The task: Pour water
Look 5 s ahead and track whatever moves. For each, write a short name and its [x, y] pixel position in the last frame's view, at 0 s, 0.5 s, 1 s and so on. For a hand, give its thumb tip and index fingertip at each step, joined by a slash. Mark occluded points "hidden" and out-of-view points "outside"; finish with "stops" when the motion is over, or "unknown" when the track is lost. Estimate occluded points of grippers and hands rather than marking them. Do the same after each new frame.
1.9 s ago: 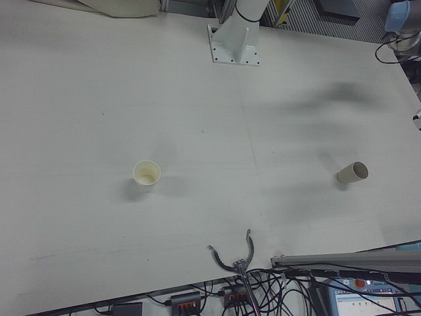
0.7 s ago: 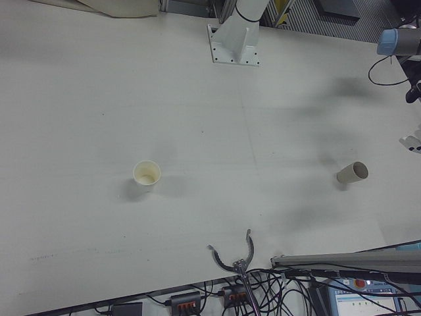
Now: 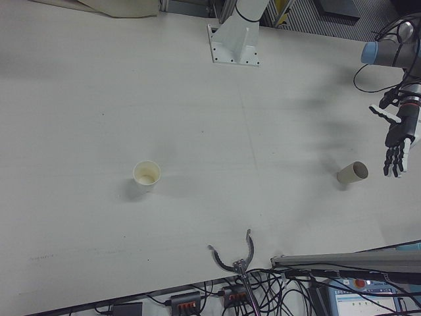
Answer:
right robot hand: [370, 107]/[402, 172] [359, 128]/[388, 182] [358, 136]/[390, 188] [357, 144]/[390, 192] [354, 146]/[385, 193] [351, 149]/[379, 194] [349, 152]/[377, 196] [346, 154]/[374, 199] [345, 156]/[364, 193] [344, 157]/[353, 187] [348, 158]/[354, 182]

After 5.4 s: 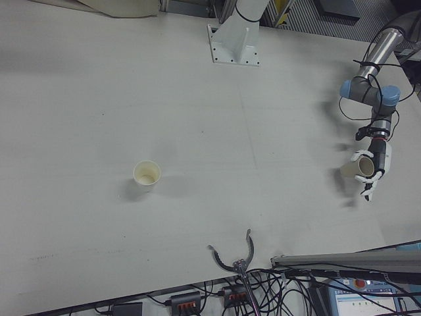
beige paper cup: [358, 168] [365, 162] [367, 156] [369, 150] [371, 148] [372, 147] [374, 146] [377, 145] stops
left robot hand: outside [114, 46]/[42, 115] [119, 87]/[58, 151] [124, 137]/[78, 196] [131, 143]/[89, 199] [137, 146]/[100, 198] [144, 150]/[112, 197] [150, 154]/[119, 200] [156, 159]/[126, 203] [159, 159]/[135, 194] [162, 159]/[144, 186]
right robot hand: [351, 160]/[356, 177] [358, 153]/[363, 171] [361, 147]/[365, 165] [364, 140]/[368, 159] [366, 139]/[369, 158] [368, 138]/[371, 157] [370, 137]/[372, 156] [373, 136]/[375, 155] stops

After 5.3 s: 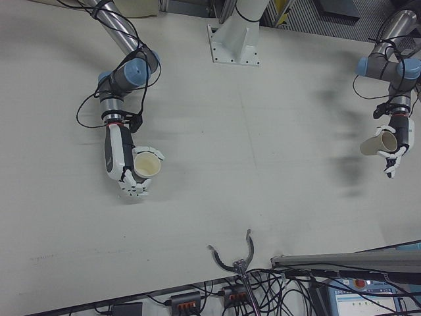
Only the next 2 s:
white paper cup: [147, 168] [147, 167] [148, 166] [149, 163] [151, 161]
beige paper cup: [379, 144] [379, 143] [379, 143] [375, 141] [371, 140]
right robot hand: [375, 135]/[378, 153] [375, 135]/[378, 152] [375, 134]/[378, 152] [371, 132]/[373, 150] [367, 130]/[368, 149]

